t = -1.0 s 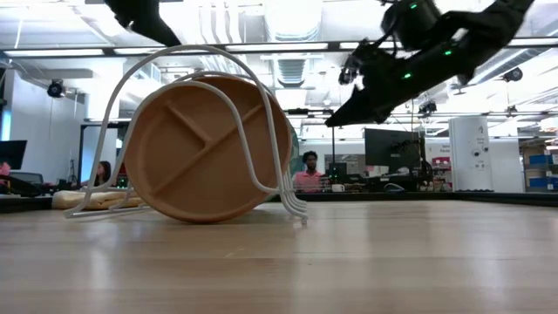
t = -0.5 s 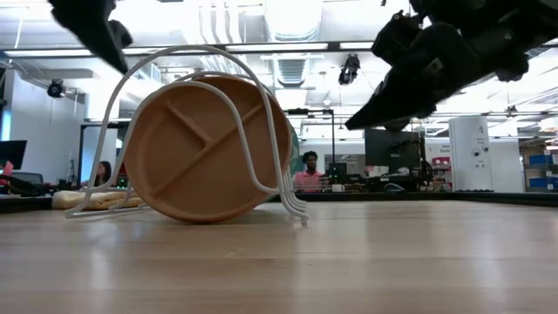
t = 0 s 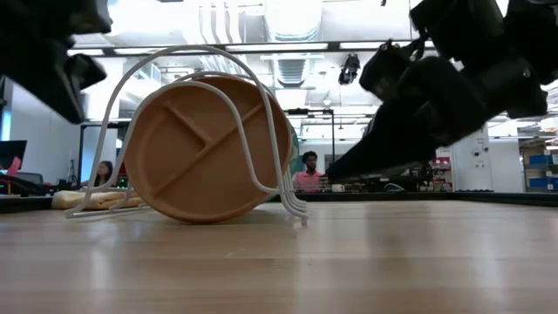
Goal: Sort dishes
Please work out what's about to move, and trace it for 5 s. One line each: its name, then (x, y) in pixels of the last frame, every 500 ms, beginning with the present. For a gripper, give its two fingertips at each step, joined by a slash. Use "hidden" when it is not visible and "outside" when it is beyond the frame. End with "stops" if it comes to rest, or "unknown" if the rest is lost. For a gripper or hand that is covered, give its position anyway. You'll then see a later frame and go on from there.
white wire dish rack: (189, 136) (189, 136) (189, 136) (194, 136) (203, 137) stops
brown divided plate: (208, 150) (208, 150) (208, 150) (212, 150) (221, 151) stops
robot's left gripper: (81, 123)/(81, 123) (85, 162)/(85, 162) (95, 174)/(95, 174) (102, 177)/(102, 177) (109, 174)/(109, 174) (104, 103)/(104, 103) (175, 4)/(175, 4) (171, 2)/(171, 2) (136, 14)/(136, 14) (128, 13)/(128, 13) (131, 34)/(131, 34)
robot's right gripper: (329, 171)/(329, 171) (307, 194)/(307, 194) (296, 204)/(296, 204) (301, 213)/(301, 213) (313, 216)/(313, 216) (346, 176)/(346, 176) outside (316, 6)/(316, 6) outside outside outside

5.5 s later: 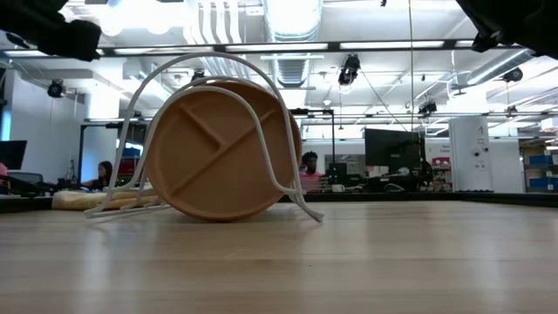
robot's left gripper: (99, 56)/(99, 56) (101, 71)/(101, 71) (101, 101)/(101, 101) (112, 111)/(112, 111) (114, 118)/(114, 118) (115, 123)/(115, 123) (116, 128)/(116, 128) stops
robot's right gripper: outside outside (445, 15)/(445, 15) (442, 25)/(442, 25) stops

